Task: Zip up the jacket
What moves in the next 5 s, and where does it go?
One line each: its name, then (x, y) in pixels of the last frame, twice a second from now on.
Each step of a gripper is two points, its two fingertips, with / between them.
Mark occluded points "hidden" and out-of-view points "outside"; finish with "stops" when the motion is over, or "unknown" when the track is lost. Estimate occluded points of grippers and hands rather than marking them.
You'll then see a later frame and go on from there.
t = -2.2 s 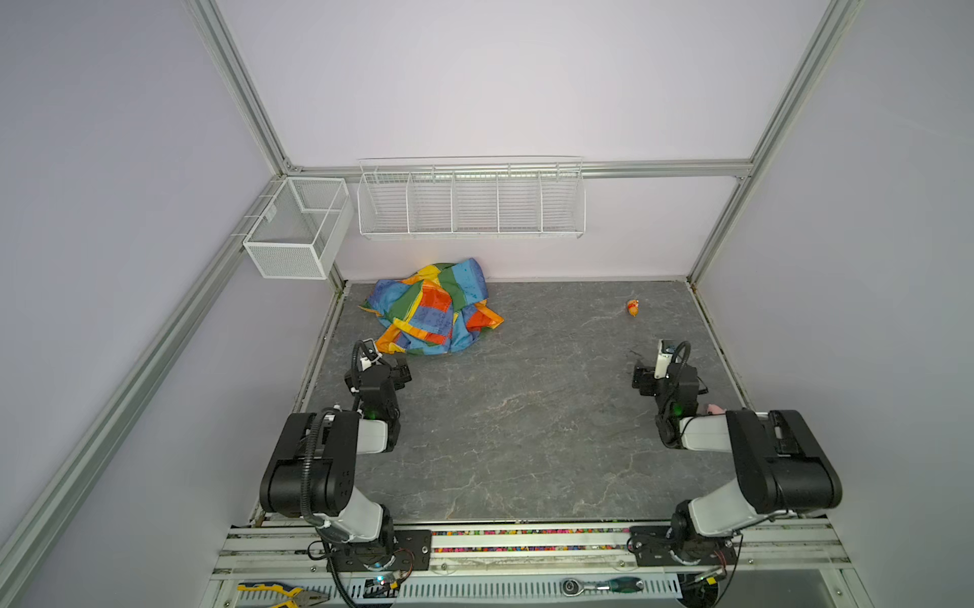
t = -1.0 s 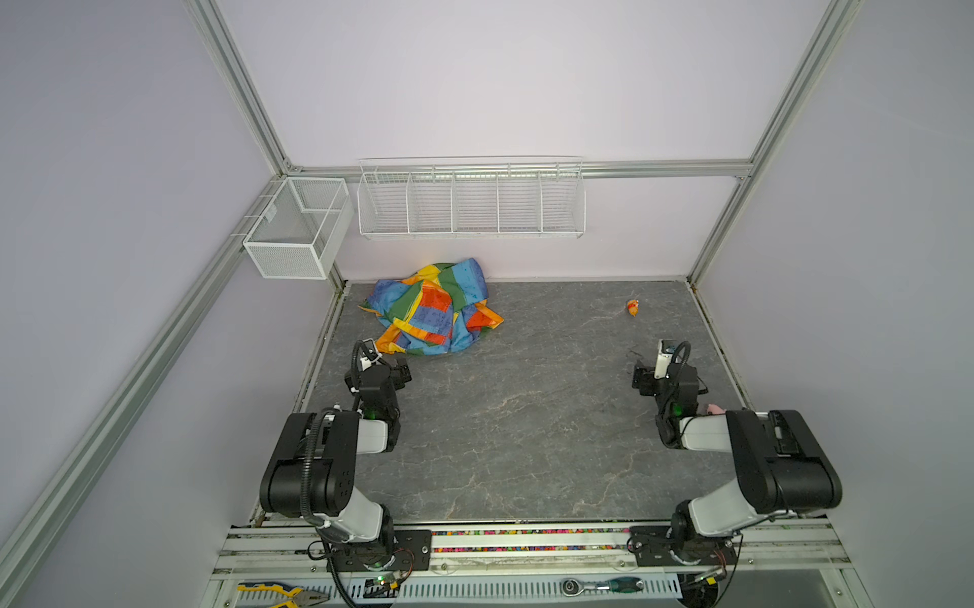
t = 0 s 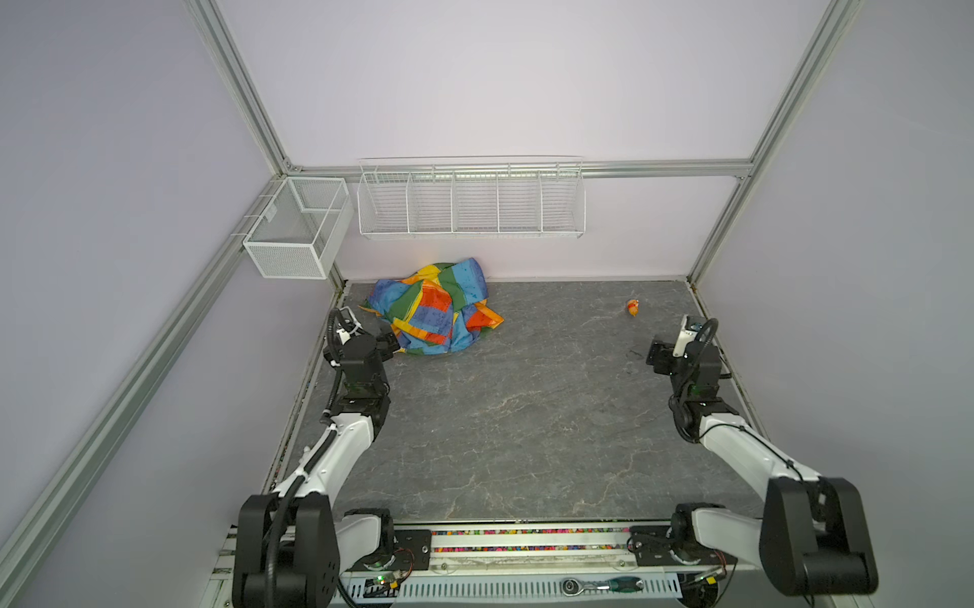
rainbow striped jacket: (434, 309) (434, 309) (434, 309) (434, 308) (440, 307) (454, 310) (461, 301) (463, 297) (468, 299) (476, 309) (499, 329)
left gripper: (376, 328)/(396, 334) (365, 324)/(380, 337) (405, 332)/(420, 346) (427, 326)/(440, 338) (432, 308)/(440, 316) (450, 274)/(453, 279) (466, 256)/(467, 262) (468, 253)/(469, 259) (464, 246)/(465, 252) (462, 237)/(464, 243) (473, 235)/(474, 241)
right gripper: (650, 345)/(668, 344) (667, 334)/(679, 316) (593, 354)/(606, 339) (549, 375)/(555, 358) (552, 373)/(558, 357) (543, 370)/(547, 353) (517, 360)/(510, 344) (487, 341)/(480, 325) (481, 321)/(477, 308) (503, 308)/(500, 299) (530, 299)/(528, 294)

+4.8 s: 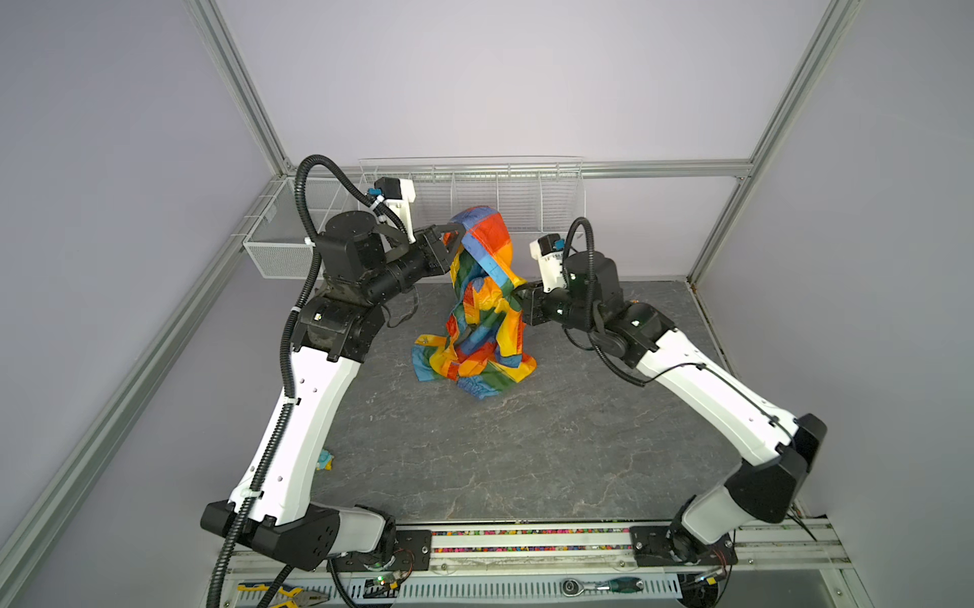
rainbow striped jacket: (481, 315) (526, 352) (554, 382) (557, 395) (557, 395) (557, 395) (557, 395) (548, 370) (537, 339) (530, 331) (525, 337)
left gripper: (461, 231)/(463, 237) (490, 241)/(490, 248) (498, 264)/(500, 273) (485, 325)/(489, 337) (488, 375)/(490, 386) (496, 366)/(497, 375) (504, 357)/(504, 364) (490, 315)/(490, 321) (472, 264)/(472, 270) (445, 242)/(446, 249) (414, 240)/(416, 248)
right gripper: (516, 299)/(514, 293) (551, 299)/(550, 294) (575, 310)/(576, 302) (582, 334)/(585, 320) (579, 347)/(582, 334) (566, 346)/(569, 336) (552, 344)/(555, 338) (567, 311)/(568, 306) (588, 270)/(589, 264) (603, 253)/(603, 247) (613, 251)/(613, 246)

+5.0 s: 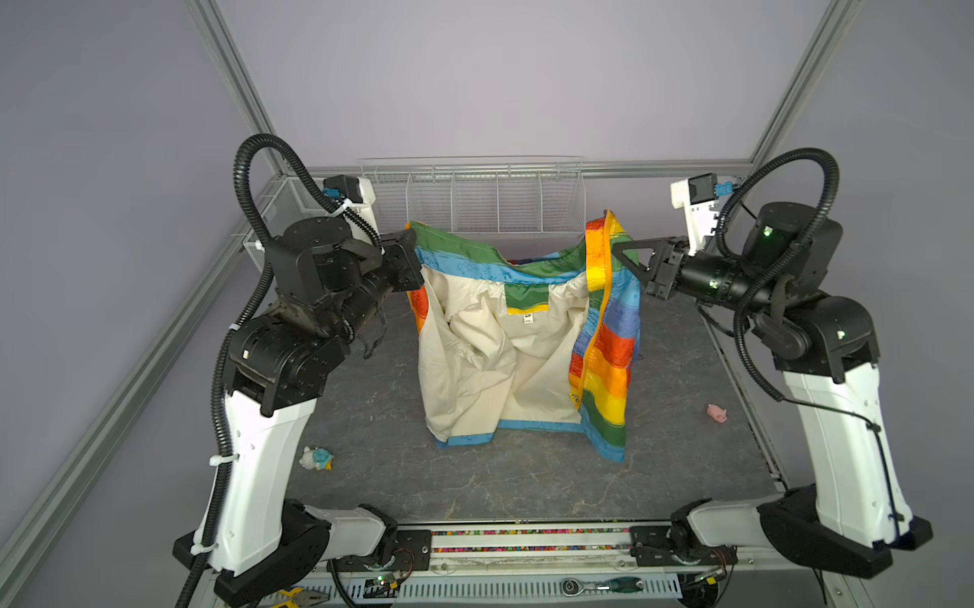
rainbow striped jacket: (525, 337) (527, 358) (522, 377) (518, 388) stops
left gripper: (414, 240)/(416, 248) (415, 238)/(416, 246) (452, 260)/(455, 265) (477, 295)/(481, 299) (483, 334)/(484, 341) (489, 372)/(488, 382) stops
right gripper: (613, 251)/(613, 246) (611, 250)/(611, 246) (582, 264)/(582, 260) (565, 298)/(566, 295) (557, 344)/(560, 343) (549, 391)/(555, 392) (550, 406)/(556, 407) (552, 413)/(559, 415) (555, 416)/(563, 418) stops

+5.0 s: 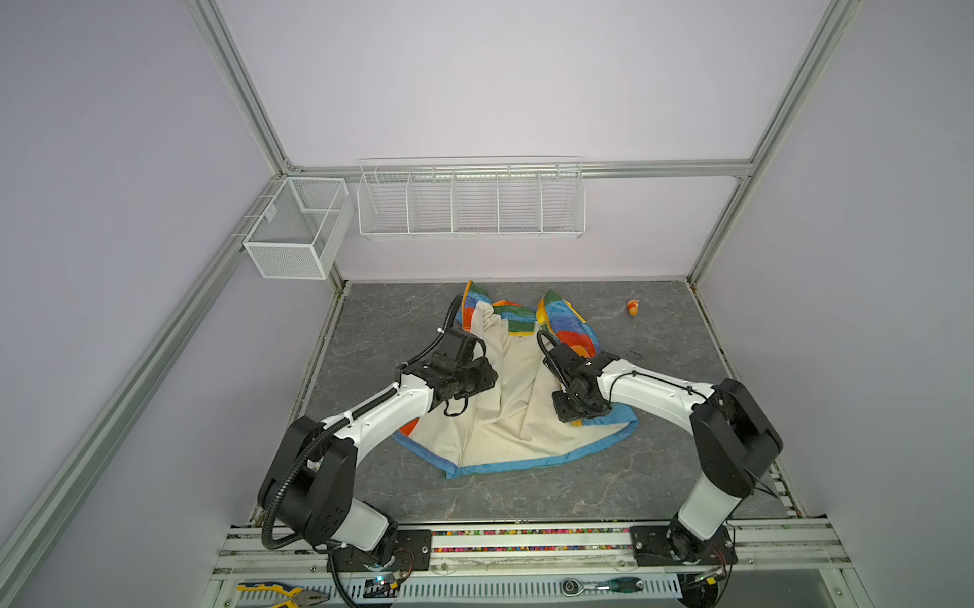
left gripper: (495, 374)/(493, 385) (496, 373)/(494, 383) (499, 371)/(496, 382) (511, 357)/(508, 365) (523, 348)/(520, 356) (528, 341)/(526, 348) (533, 334)/(531, 340) (533, 323)/(531, 329) stops
right gripper: (560, 420)/(566, 420) (562, 416)/(568, 416) (565, 410)/(571, 410) (568, 426)/(574, 428) (567, 439)/(573, 445) (566, 437)/(572, 444) (564, 436)/(570, 444) (562, 435)/(570, 443) (562, 437)/(569, 443) (568, 439)/(575, 446) (571, 437)/(579, 444)

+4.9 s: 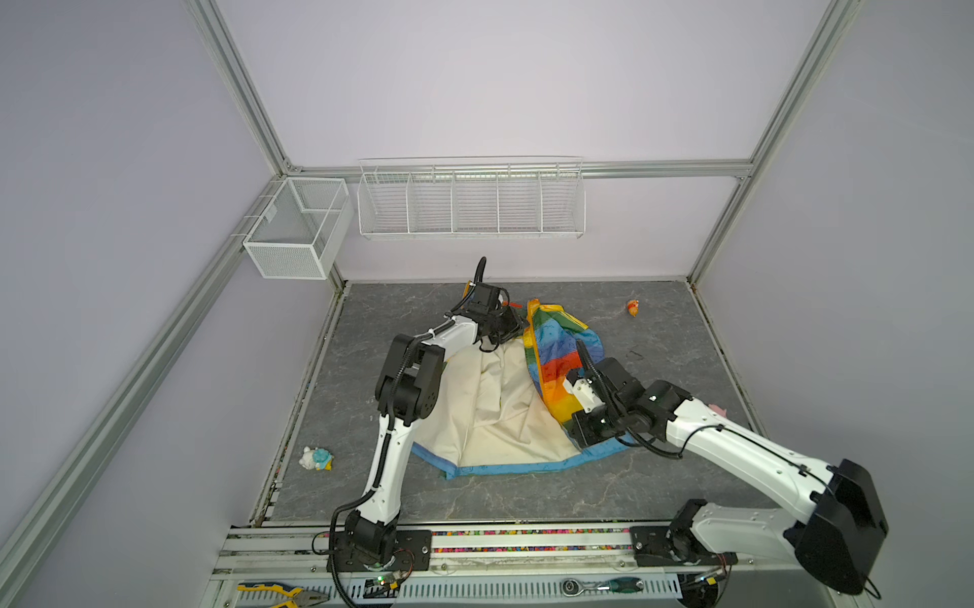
left gripper: (525, 322)/(524, 328) (535, 317)/(533, 324) (535, 307)/(532, 314) (517, 322)/(514, 331) (517, 360)/(513, 369) (528, 382)/(525, 391) (538, 388)/(535, 394) (542, 386)/(539, 391) (541, 372)/(538, 377) (538, 360)/(536, 366) (543, 392)/(541, 396)
right gripper: (572, 438)/(580, 445) (567, 434)/(575, 442) (562, 432)/(569, 440) (541, 423)/(549, 429) (545, 350)/(553, 355) (536, 320)/(544, 324) (535, 319)/(541, 322) (545, 306)/(548, 308) (557, 305)/(561, 305) (568, 316)/(573, 313) (573, 350)/(582, 357)

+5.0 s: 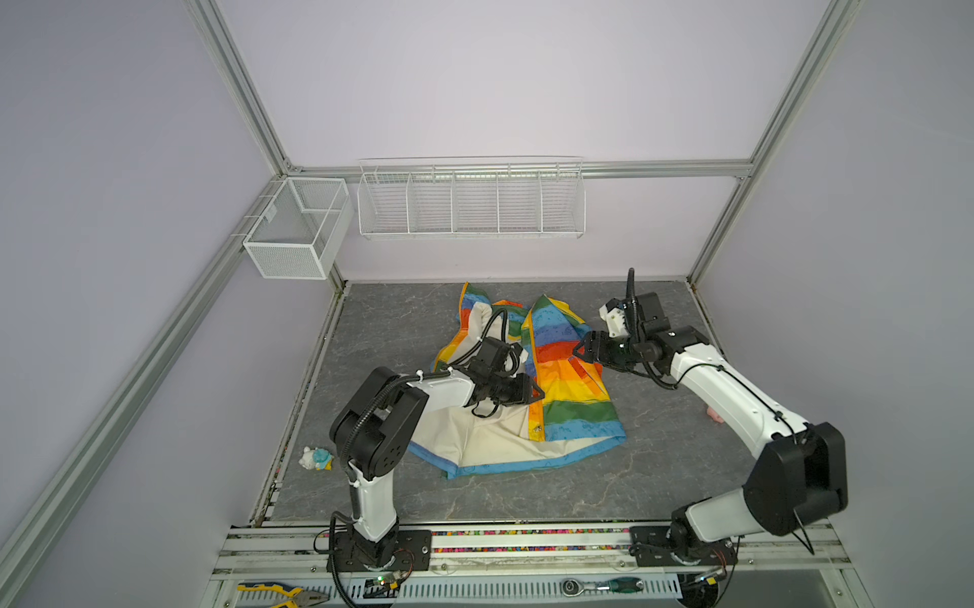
left gripper: (543, 394)/(542, 398) (548, 404)/(546, 409) (553, 403)/(552, 408) (555, 402)/(554, 406) (558, 399)/(557, 404) (560, 396)/(559, 401) (562, 386)/(560, 393) stops
right gripper: (574, 353)/(583, 360) (568, 360)/(579, 369) (565, 370)/(576, 377) (559, 386)/(568, 391) (557, 392)/(563, 396) (558, 379)/(562, 382) (561, 369)/(566, 372) (567, 366)/(572, 369) (566, 367)/(575, 371) (557, 372)/(573, 378) (555, 375)/(569, 381)

